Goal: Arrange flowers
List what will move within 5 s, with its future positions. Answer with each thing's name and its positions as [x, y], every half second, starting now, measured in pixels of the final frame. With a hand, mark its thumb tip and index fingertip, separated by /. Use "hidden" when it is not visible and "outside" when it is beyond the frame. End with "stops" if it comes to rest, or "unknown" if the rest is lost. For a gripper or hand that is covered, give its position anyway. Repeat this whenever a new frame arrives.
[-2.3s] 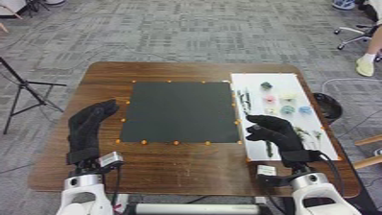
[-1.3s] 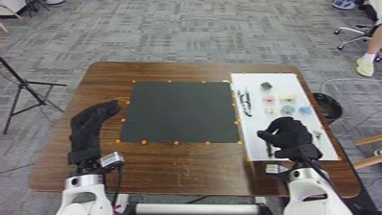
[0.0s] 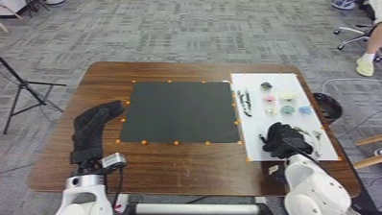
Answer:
narrow dark green leafy sprig: [268, 145] [267, 146] [266, 147] [266, 148] [265, 148] [263, 148] [262, 147] [261, 147] [261, 147] [260, 148] [258, 145]
right black-gloved robot hand: [263, 148]/[267, 139] [263, 141]/[267, 135] [264, 134]/[267, 130] [261, 145]/[266, 138] [260, 152]/[264, 144] [260, 150]/[262, 144] [261, 141]/[262, 136] [260, 141]/[266, 135] [258, 151]/[267, 144] [259, 154]/[266, 148] [258, 151]/[263, 144]

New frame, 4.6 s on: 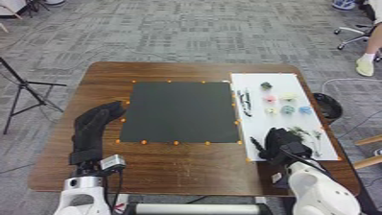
narrow dark green leafy sprig: [260, 148] [257, 144] [254, 141] [223, 132] [189, 113] [175, 109] [162, 111] [155, 115] [150, 131] stops
left black-gloved robot hand: [125, 110]/[122, 103] [124, 110]/[122, 102] [124, 110]/[122, 102] [103, 110]/[100, 102] [82, 101]/[80, 93] [86, 89]/[84, 81] [92, 86]/[89, 77] [97, 85]/[94, 76] [100, 84]/[97, 76] [94, 86]/[91, 78] [90, 92]/[87, 83]
right black-gloved robot hand: [260, 155]/[266, 148] [257, 150]/[263, 143] [255, 144]/[260, 138] [225, 135]/[228, 129] [190, 115]/[194, 109] [174, 109]/[178, 105] [162, 115]/[165, 111] [155, 121]/[158, 117] [152, 128]/[155, 124] [149, 129]/[146, 116] [146, 139]/[138, 130]

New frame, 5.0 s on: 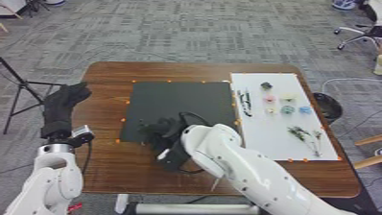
branching green sprig: [306, 140] [306, 140] [306, 140] [306, 140] [306, 140] [306, 140] [306, 140] [306, 140] [288, 133] [265, 124] [243, 116]
left black-gloved robot hand: [90, 92]/[87, 83] [86, 98]/[83, 89] [84, 101]/[81, 92] [88, 100]/[85, 91] [88, 99]/[84, 91] [84, 101]/[80, 93] [86, 104]/[82, 95] [87, 106]/[83, 97] [88, 107]/[84, 98] stops
right black-gloved robot hand: [146, 139]/[138, 130] [155, 137]/[148, 125] [155, 137]/[149, 125] [149, 138]/[142, 126] [179, 123]/[175, 111] [251, 89]/[257, 81] [286, 114]/[296, 106] [297, 133]/[306, 126] [281, 130]/[289, 123] [260, 122]/[265, 116] [239, 114]/[242, 108]

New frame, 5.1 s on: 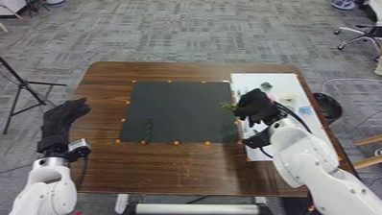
branching green sprig: [238, 114] [214, 116] [189, 118] [174, 119] [169, 121] stops
left black-gloved robot hand: [90, 109]/[86, 99] [93, 107]/[89, 98] [96, 106]/[93, 97] [99, 106]/[96, 96] [100, 105]/[98, 96] [101, 105]/[98, 96] [101, 105]/[98, 96] stops
right black-gloved robot hand: [235, 112]/[238, 106] [210, 115]/[213, 109] [186, 118]/[189, 112] [171, 120]/[174, 115] [171, 122]/[169, 116] [170, 121]/[163, 113] [171, 117]/[161, 106] [177, 109]/[169, 95] [182, 101]/[176, 84] [192, 107]/[186, 89] [192, 122]/[184, 105]

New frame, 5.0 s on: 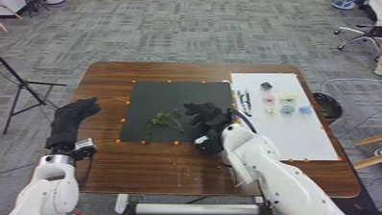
right black-gloved robot hand: [192, 122]/[184, 105] [180, 133]/[174, 118] [183, 129]/[177, 114] [187, 125]/[180, 109] [178, 128]/[171, 114] [173, 125]/[163, 113] [167, 121]/[155, 112] [167, 123]/[157, 116] [170, 127]/[164, 120] [171, 124]/[163, 116] [171, 119]/[162, 108]

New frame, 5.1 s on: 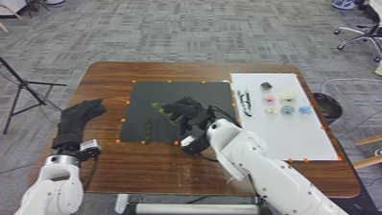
branching green sprig: [166, 115] [164, 125] [166, 126] [166, 127] [167, 127] [167, 127] [167, 127] [165, 127] stops
left black-gloved robot hand: [106, 109]/[103, 100] [106, 109]/[103, 100] [106, 109]/[103, 100] [106, 109]/[103, 100] [106, 109]/[103, 100] [106, 109]/[103, 100] [107, 109]/[104, 100] [107, 109]/[104, 100] [110, 109]/[107, 99] [113, 108]/[110, 99] [114, 107]/[111, 98]
right black-gloved robot hand: [171, 118]/[161, 107] [169, 136]/[163, 128] [173, 120]/[166, 108] [180, 118]/[173, 105] [190, 127]/[183, 114] [186, 139]/[178, 127] [185, 137]/[178, 125] [186, 128]/[178, 115] [171, 130]/[167, 120] [156, 131]/[155, 126] [159, 128]/[156, 123]

